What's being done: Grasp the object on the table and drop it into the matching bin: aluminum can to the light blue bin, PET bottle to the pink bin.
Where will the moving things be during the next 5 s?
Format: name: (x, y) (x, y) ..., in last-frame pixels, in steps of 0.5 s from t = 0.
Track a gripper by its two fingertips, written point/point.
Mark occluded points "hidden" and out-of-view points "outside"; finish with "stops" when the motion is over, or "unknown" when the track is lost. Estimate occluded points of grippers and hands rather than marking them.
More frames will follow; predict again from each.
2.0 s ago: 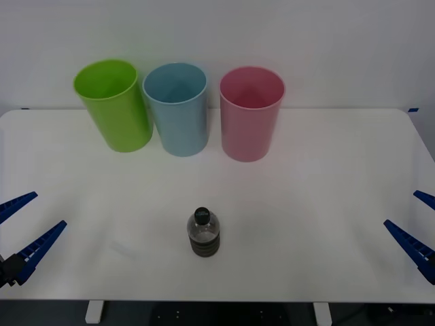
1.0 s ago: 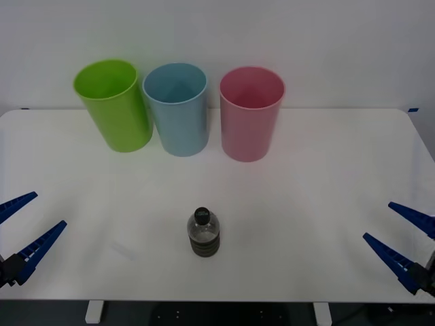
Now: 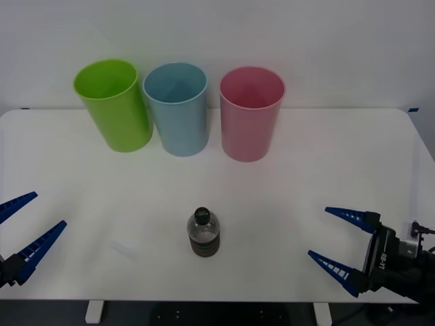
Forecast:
PET bottle with black cap: (204, 233) (204, 233) (204, 233) (204, 233) (204, 233) (204, 233) (204, 233) (204, 233) (205, 231) (210, 224) (218, 214)
robot's right gripper: (310, 251)/(325, 211) (280, 258)/(294, 217) (254, 260)/(270, 219) (230, 258)/(248, 218) (215, 256)/(235, 217) (202, 256)/(222, 217) (190, 253)/(212, 215) (184, 250)/(207, 212) (192, 236)/(200, 222) (196, 230)/(200, 223) (205, 214)/(210, 207)

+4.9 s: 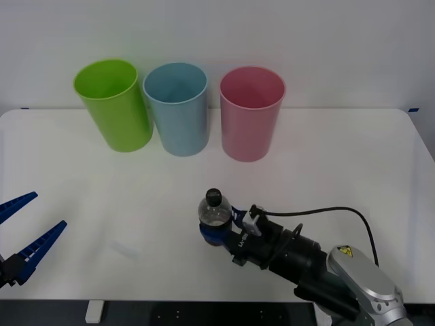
PET bottle with black cap: (215, 218) (237, 190) (257, 154) (273, 115) (285, 65) (282, 42) (273, 31) (269, 33) (261, 54) (252, 83) (243, 113)
robot's right gripper: (204, 217)/(209, 210) (221, 193)/(226, 186) (239, 157)/(245, 152) (252, 119)/(258, 114) (264, 68)/(270, 64) (264, 42)/(270, 39) (258, 34)/(264, 31) (253, 35)/(260, 32) (247, 37)/(266, 30) (237, 42)/(271, 30) (237, 58)/(270, 43)

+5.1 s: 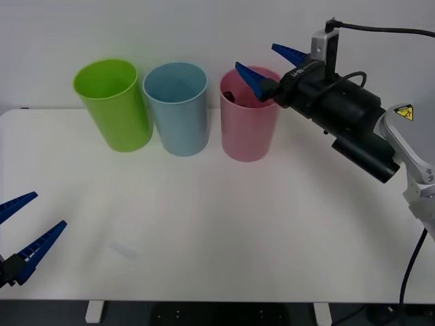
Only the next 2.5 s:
robot's right gripper: (238, 62)/(271, 46) (247, 100)/(278, 79) (262, 137)/(287, 109) (287, 169)/(309, 134) (318, 208)/(335, 168) (327, 238)/(339, 196)

